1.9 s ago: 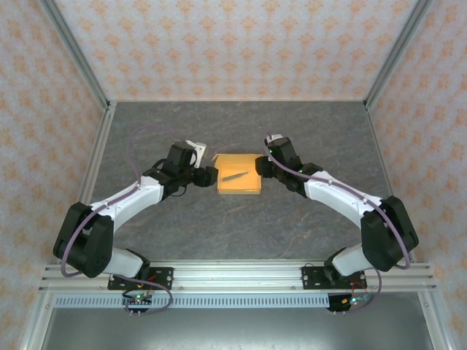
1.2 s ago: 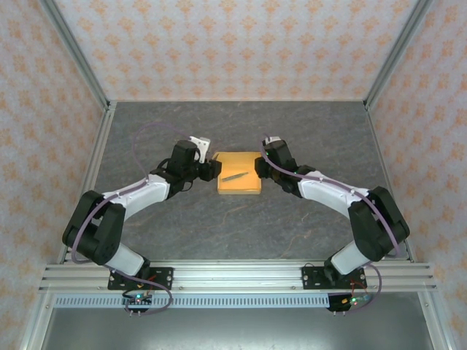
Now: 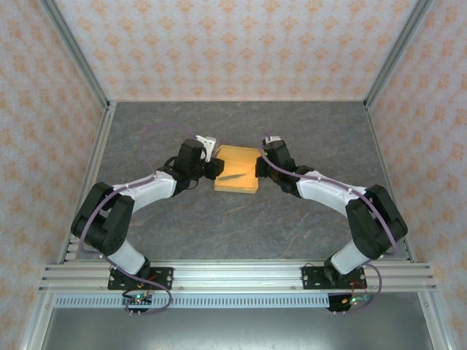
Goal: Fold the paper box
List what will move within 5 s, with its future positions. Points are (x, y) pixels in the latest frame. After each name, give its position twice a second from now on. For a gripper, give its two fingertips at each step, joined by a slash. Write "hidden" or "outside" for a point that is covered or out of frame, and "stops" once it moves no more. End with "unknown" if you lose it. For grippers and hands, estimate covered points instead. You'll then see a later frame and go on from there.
orange paper box: (238, 170) (239, 171) (239, 171) (240, 171) (241, 173) (243, 175) (243, 176) (244, 178) (244, 179) stops
robot's left gripper: (215, 161)/(222, 163) (210, 159)/(222, 162) (215, 158)/(221, 160) (221, 160)/(222, 160) (222, 162)/(222, 162) (221, 167)/(222, 167) (222, 168)/(222, 168) stops
robot's right gripper: (260, 161)/(261, 161) (262, 161)/(262, 161) (262, 162)/(262, 162) (262, 162)/(262, 162) (261, 164)/(262, 164) (262, 167)/(262, 167) (262, 169)/(263, 169) (262, 169)/(267, 169) (260, 174)/(271, 174) (259, 151)/(272, 152) (251, 157)/(262, 158)

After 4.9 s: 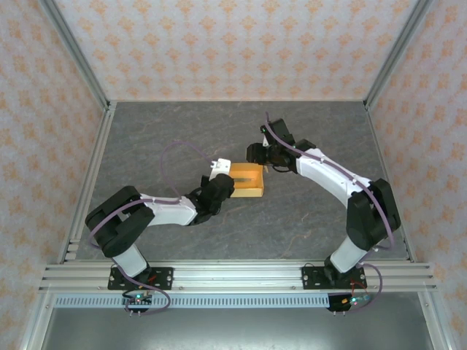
orange paper box: (244, 180) (247, 187) stops
robot's left gripper: (221, 171)/(221, 171) (221, 176)/(225, 177) (216, 182)/(225, 185) (208, 186)/(223, 191) (200, 191)/(216, 195) (192, 187)/(207, 190) (209, 174)/(224, 174) (220, 184)/(232, 185) stops
robot's right gripper: (250, 155)/(262, 156) (251, 168)/(262, 169) (252, 173)/(263, 173) (253, 173)/(263, 174) (253, 174)/(264, 174) (255, 175)/(265, 175) (258, 180)/(268, 180) (259, 180)/(272, 179) (259, 186)/(271, 187) (259, 186)/(267, 187) (256, 179)/(263, 179)

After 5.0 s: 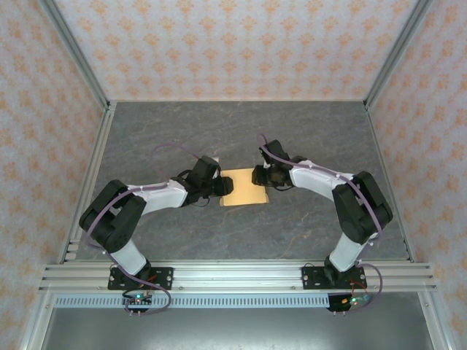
orange paper box: (244, 187) (243, 187) (242, 187) (242, 188) (241, 192) (241, 195) stops
robot's left gripper: (222, 186)/(231, 185) (216, 186)/(230, 184) (209, 179)/(227, 178) (223, 154)/(241, 159) (230, 168)/(244, 171) (225, 181)/(239, 184) (222, 189)/(236, 191) (219, 196)/(234, 197) (219, 200)/(234, 202) (218, 197)/(235, 199) (222, 191)/(234, 193)
robot's right gripper: (256, 179)/(263, 179) (255, 179)/(265, 180) (257, 174)/(270, 173) (258, 197)/(271, 195) (259, 199)/(272, 198) (259, 200)/(271, 199) (255, 213)/(266, 213) (256, 215)/(265, 217) (258, 201)/(264, 204) stops

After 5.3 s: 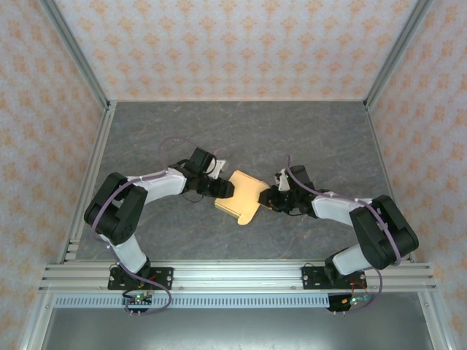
robot's right gripper: (258, 200)/(261, 202) (259, 198)/(260, 200) (261, 192)/(262, 192) (262, 189)/(262, 189) (262, 189)/(262, 189) (261, 189)/(261, 189) (261, 189)/(261, 189) (261, 187)/(261, 187) (262, 183)/(262, 183) (260, 183)/(266, 188) (258, 187)/(268, 194)

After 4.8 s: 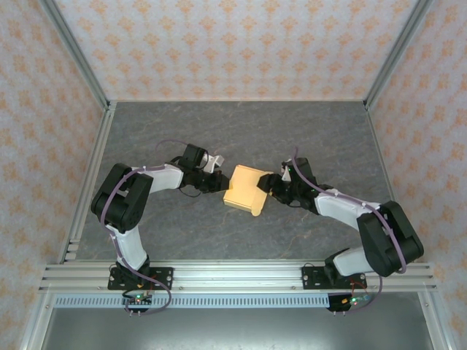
orange paper box: (247, 189) (247, 188) (247, 186) (245, 185) (247, 180) (251, 173) (254, 172) (255, 174) (253, 173) (246, 170) (243, 167)
robot's left gripper: (229, 188)/(230, 188) (228, 187)/(229, 187) (228, 186)/(229, 186) (227, 186)/(228, 186) (225, 186)/(228, 185) (213, 179)/(230, 185) (234, 188)/(247, 207) (243, 187)/(251, 200) (243, 189)/(248, 196) (233, 185)/(239, 191) (227, 180)/(233, 186)
robot's right gripper: (258, 184)/(268, 190) (255, 186)/(266, 194) (251, 186)/(260, 194) (246, 183)/(253, 191) (246, 183)/(252, 188) (252, 176)/(259, 180) (255, 172)/(262, 177) (254, 174)/(261, 179) (252, 172)/(262, 180) (259, 163)/(273, 171) (262, 151)/(275, 147)

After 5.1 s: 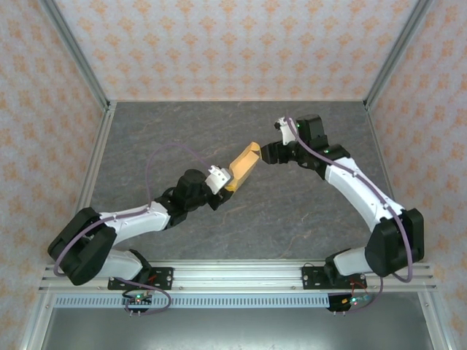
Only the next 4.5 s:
orange paper box: (242, 167) (243, 172) (245, 166) (247, 162) (247, 162) (246, 162) (245, 158) (244, 155) (241, 159) (246, 161)
robot's left gripper: (228, 181)/(233, 187) (229, 184)/(233, 190) (230, 183)/(235, 190) (218, 168)/(229, 178) (221, 142)/(238, 153) (226, 141)/(239, 153) (222, 142)/(229, 146) (217, 158)/(223, 159) (220, 172)/(226, 171) (225, 171)/(231, 170)
robot's right gripper: (262, 151)/(276, 146) (259, 155)/(268, 147) (259, 156)/(266, 148) (268, 148)/(280, 146) (266, 178)/(278, 183) (263, 176)/(274, 182) (266, 177)/(278, 182) (271, 165)/(285, 172) (258, 156)/(272, 162) (258, 145)/(268, 146)

